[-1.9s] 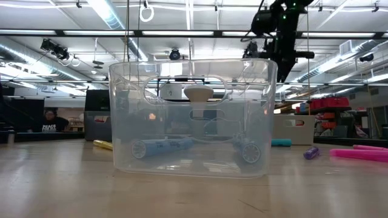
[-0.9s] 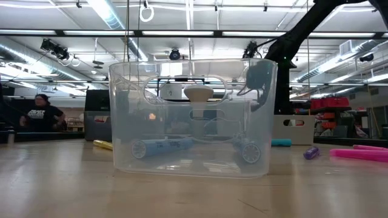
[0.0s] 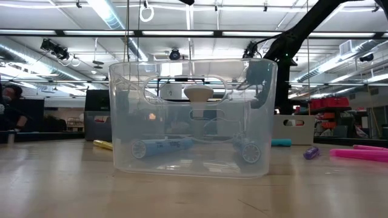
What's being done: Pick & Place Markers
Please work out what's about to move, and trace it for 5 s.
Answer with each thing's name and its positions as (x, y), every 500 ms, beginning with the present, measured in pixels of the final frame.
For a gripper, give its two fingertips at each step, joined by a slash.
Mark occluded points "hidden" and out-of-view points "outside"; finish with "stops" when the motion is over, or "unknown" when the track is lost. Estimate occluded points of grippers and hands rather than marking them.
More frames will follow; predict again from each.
pink marker: (376, 149) (376, 149) (376, 149) (376, 149) (376, 149) (376, 149) (376, 149) (376, 149) (373, 145) (358, 124) (343, 104)
robot's left gripper: outside/(192, 5) (176, 20)/(173, 23) (159, 33)/(157, 33) (145, 36)/(144, 36) (134, 34)/(133, 31) stops
robot's right gripper: (272, 129)/(280, 129) (270, 103)/(277, 104) (283, 84)/(290, 86) (294, 77)/(302, 80) (322, 63)/(333, 67) (344, 58)/(360, 62) (368, 99)/(387, 100) outside outside outside outside

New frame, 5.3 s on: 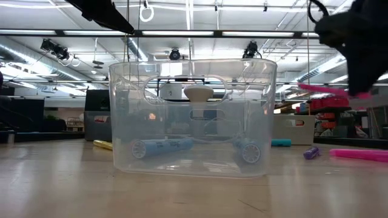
pink marker: (334, 91) (282, 52) (229, 12) (213, 2) hidden hidden (170, 2) (147, 21) (108, 53) (77, 80) (83, 86)
robot's left gripper: (134, 32)/(134, 30) (134, 32)/(134, 30) (143, 11)/(141, 3) outside outside outside outside (162, 27)/(163, 25) (129, 68)/(130, 67) (70, 85)/(72, 85) (74, 97)/(77, 96)
robot's right gripper: (351, 96)/(351, 96) (286, 63)/(287, 64) (225, 13)/(225, 14) outside outside outside outside outside/(186, 3) (187, 4)/(190, 10) stops

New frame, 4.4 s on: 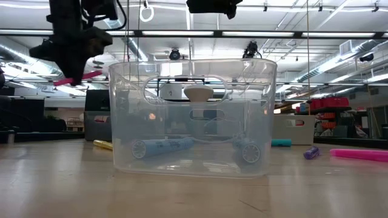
pink marker: (78, 78) (75, 87) (113, 86) hidden hidden hidden hidden hidden hidden hidden hidden
robot's left gripper: (76, 85)/(78, 84) (73, 92)/(76, 92) (108, 90)/(110, 90) (108, 94)/(110, 94) (107, 121)/(109, 121) (104, 127)/(111, 127) (112, 119)/(122, 117) (129, 82)/(133, 80) (138, 38)/(138, 31) (123, 21)/(117, 10) (119, 22)/(114, 9)
robot's right gripper: (188, 5)/(190, 10) (187, 2)/(189, 7) (187, 2)/(188, 7) (186, 1)/(188, 5) outside/(187, 3) outside/(187, 4) (188, 6)/(190, 10) (190, 12)/(192, 15) (188, 7)/(191, 12) (196, 19)/(200, 25) (209, 23)/(213, 32)

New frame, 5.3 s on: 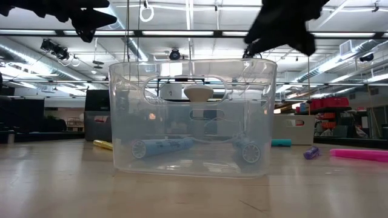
yellow marker: hidden hidden hidden hidden hidden hidden hidden hidden hidden (318, 84) (246, 53)
robot's right gripper: (245, 43)/(250, 52) (343, 35)/(350, 46) outside outside outside outside outside outside outside (326, 93)/(327, 94) (243, 61)/(243, 61)

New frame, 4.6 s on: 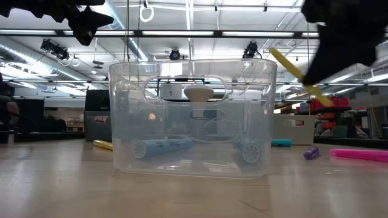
yellow marker: (301, 77) (232, 47) (191, 12) (181, 4) (179, 2) (179, 2) (179, 2) (179, 3) (179, 3) (175, 5) (145, 29)
robot's left gripper: (114, 20)/(105, 2) (114, 19)/(105, 2) (120, 3)/outside (142, 2)/outside (165, 5)/outside (192, 12)/outside (190, 20)/(191, 16) (191, 14)/(191, 9) (191, 12)/(191, 10) (183, 16)/(184, 14) (144, 41)/(145, 40)
robot's right gripper: (301, 85)/(301, 85) (233, 56)/(233, 56) (189, 14)/(189, 14) outside outside outside outside outside outside (180, 3)/(183, 10) (181, 16)/(186, 24)

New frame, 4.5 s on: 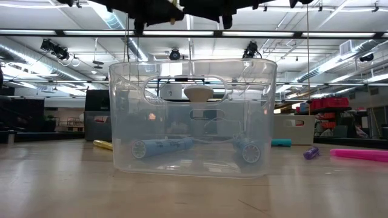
yellow marker: (175, 5) (145, 29) (116, 53) (87, 77) (101, 85) (114, 93) hidden hidden hidden hidden hidden
robot's left gripper: (183, 16)/(184, 14) (144, 41)/(145, 40) (98, 73)/(100, 73) (81, 91)/(83, 90) (100, 93)/(102, 92) (108, 101)/(110, 100) (106, 122)/(108, 122) (104, 132)/(107, 132) (105, 130)/(115, 129) (112, 112)/(121, 111) (108, 105)/(118, 106)
robot's right gripper: (180, 3)/(183, 10) (181, 16)/(186, 24) (181, 16)/(186, 23) (181, 13)/(186, 21) (180, 13)/(186, 21) (180, 12)/(185, 20) (180, 12)/(185, 20) (180, 12)/(185, 20) (181, 15)/(186, 22) stops

